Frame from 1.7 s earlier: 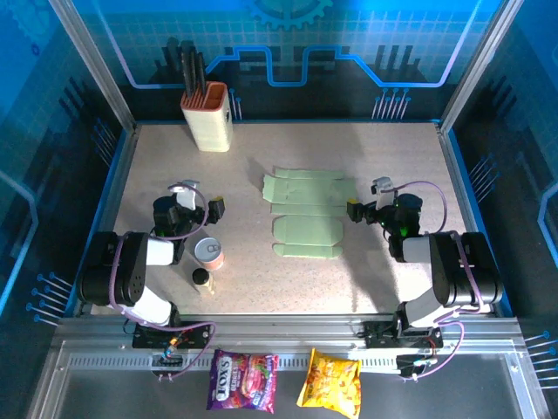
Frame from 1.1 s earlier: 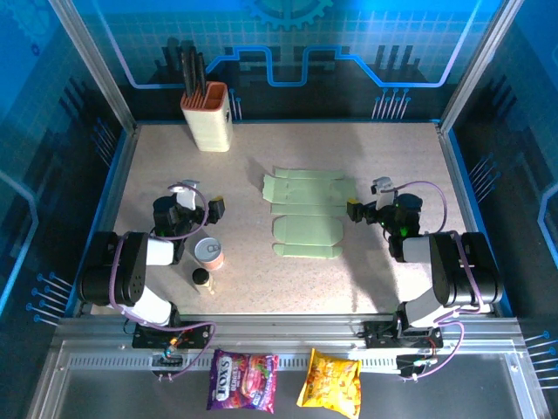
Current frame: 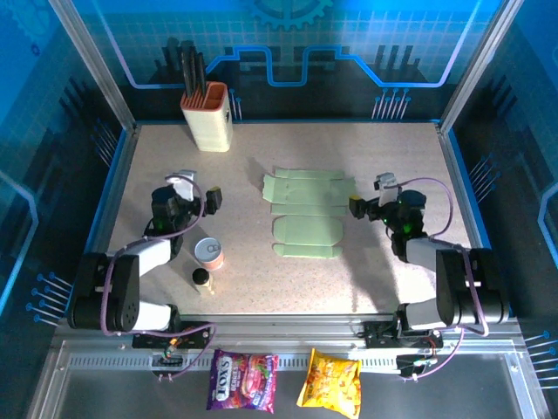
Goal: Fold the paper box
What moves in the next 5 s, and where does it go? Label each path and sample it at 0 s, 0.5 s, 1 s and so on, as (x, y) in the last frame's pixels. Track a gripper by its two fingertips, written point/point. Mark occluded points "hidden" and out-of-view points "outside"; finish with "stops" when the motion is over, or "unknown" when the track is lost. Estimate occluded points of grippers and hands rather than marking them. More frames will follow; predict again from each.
light green paper box: (308, 210) (308, 210) (308, 210) (308, 210) (306, 212) (303, 219) (298, 229) (295, 232) stops
robot's left gripper: (188, 184)/(217, 188) (206, 171)/(230, 169) (247, 185)/(262, 181) (261, 190)/(270, 188) (265, 193)/(266, 193) (258, 205)/(258, 205) (244, 218)/(251, 217) (242, 219)/(248, 217) (240, 220)/(245, 219) (234, 209)/(244, 207) (249, 225)/(260, 220)
robot's right gripper: (353, 195)/(380, 186) (350, 169)/(375, 165) (322, 180)/(337, 182) (305, 185)/(318, 186) (302, 188)/(315, 189) (289, 197)/(302, 198) (283, 210)/(296, 211) (287, 221)/(301, 222) (287, 220)/(300, 221) (287, 215)/(301, 215) (285, 221)/(296, 222)

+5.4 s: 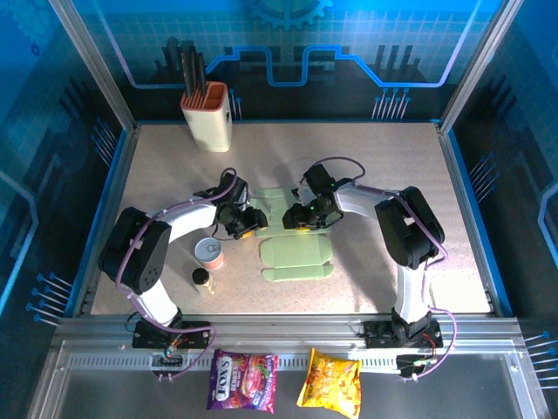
robot's left gripper: (252, 233)/(265, 227) (252, 236)/(265, 230) (255, 233)/(264, 229) (255, 233)/(264, 229) (254, 233)/(263, 229) (255, 233)/(263, 229) (256, 229)/(264, 226) (262, 227)/(270, 223) (271, 225)/(280, 220) (277, 229)/(283, 225) (279, 230)/(284, 227)

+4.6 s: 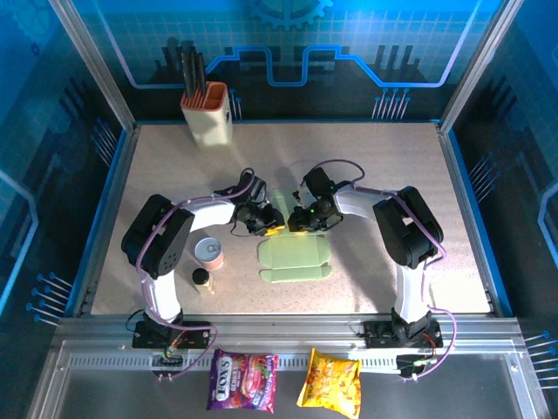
robot's left gripper: (278, 230)/(283, 227) (279, 230)/(284, 227) (268, 208)/(276, 203) (260, 186)/(271, 180) (259, 184)/(271, 177) (257, 184)/(269, 177) (254, 190)/(267, 184) (255, 190)/(266, 184) (257, 188)/(266, 184) (268, 188)/(275, 184) (275, 188)/(281, 184)
robot's right gripper: (291, 231)/(295, 231) (291, 231)/(296, 231) (287, 213)/(293, 213) (281, 189)/(288, 190) (280, 191)/(286, 192) (281, 193)/(287, 195) (281, 193)/(286, 195) (281, 193)/(286, 195) (281, 193)/(287, 195) (283, 195)/(286, 196) (286, 197)/(286, 197)

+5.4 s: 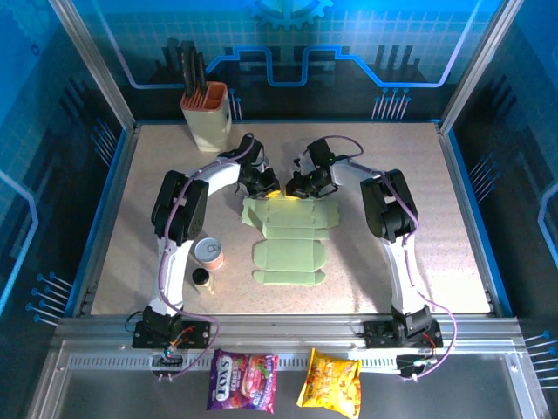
light green paper box: (290, 235) (291, 236) (291, 237) (291, 237) (291, 237) (291, 231) (291, 221) (293, 219) (295, 225) (298, 230) (298, 236)
robot's left gripper: (277, 193)/(279, 192) (277, 192)/(278, 192) (255, 173)/(260, 170) (240, 208)/(252, 203) (243, 215)/(253, 210) (251, 213)/(256, 210) (252, 201)/(253, 200) (254, 171)/(254, 171) (248, 183)/(248, 184) (249, 201)/(249, 202) (251, 214)/(251, 215)
robot's right gripper: (286, 196)/(286, 197) (287, 196)/(287, 196) (287, 178)/(290, 179) (296, 212)/(303, 214) (295, 214)/(301, 215) (294, 213)/(300, 215) (301, 196)/(306, 197) (322, 163)/(330, 158) (321, 180)/(327, 160) (314, 214)/(315, 183) (309, 227)/(309, 209)

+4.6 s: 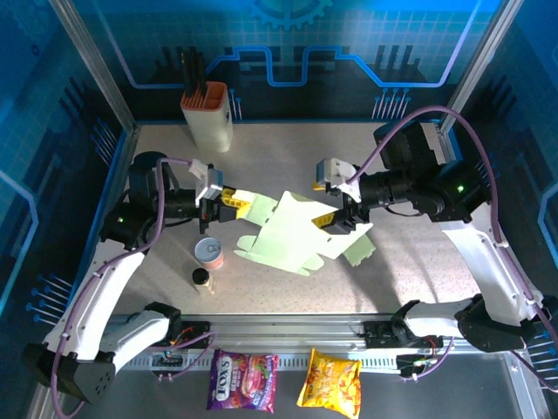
light green paper box: (298, 231) (298, 237) (298, 242) (296, 240) (293, 231) (290, 223) (292, 230) (297, 247) (298, 255) stops
robot's left gripper: (249, 204)/(249, 204) (252, 214)/(252, 215) (252, 215)/(252, 216) (247, 191)/(252, 216) (234, 167)/(248, 179) (251, 190)/(262, 193) (261, 220)/(272, 220) (266, 247)/(275, 246) (265, 258)/(271, 258) (265, 246)/(271, 245) (264, 223)/(273, 224)
robot's right gripper: (314, 220)/(314, 189) (307, 229)/(307, 213) (303, 231)/(303, 227) (304, 222)/(304, 221) (321, 181)/(322, 181) (313, 199)/(314, 199) (319, 214)/(319, 214) (319, 225)/(320, 225) (317, 230)/(317, 230) stops

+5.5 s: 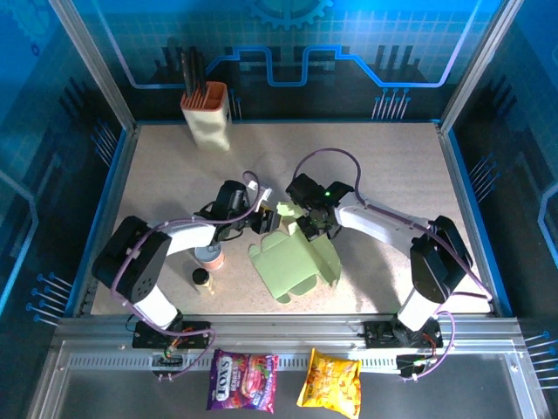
robot's left gripper: (271, 212)/(281, 217) (280, 204)/(288, 210) (286, 212)/(286, 212) (288, 222)/(288, 223) (287, 223)/(288, 224) (287, 224)/(288, 225) (286, 225)/(287, 225) (286, 225)/(286, 226) (285, 220)/(287, 222) (278, 222)/(284, 227) (281, 217)/(287, 222)
robot's right gripper: (315, 228)/(315, 228) (314, 228)/(315, 228) (315, 227)/(316, 227) (317, 227)/(318, 227) (317, 229)/(320, 227) (314, 226)/(321, 222) (315, 235)/(323, 230) (325, 241)/(326, 240) (320, 230)/(321, 229) stops

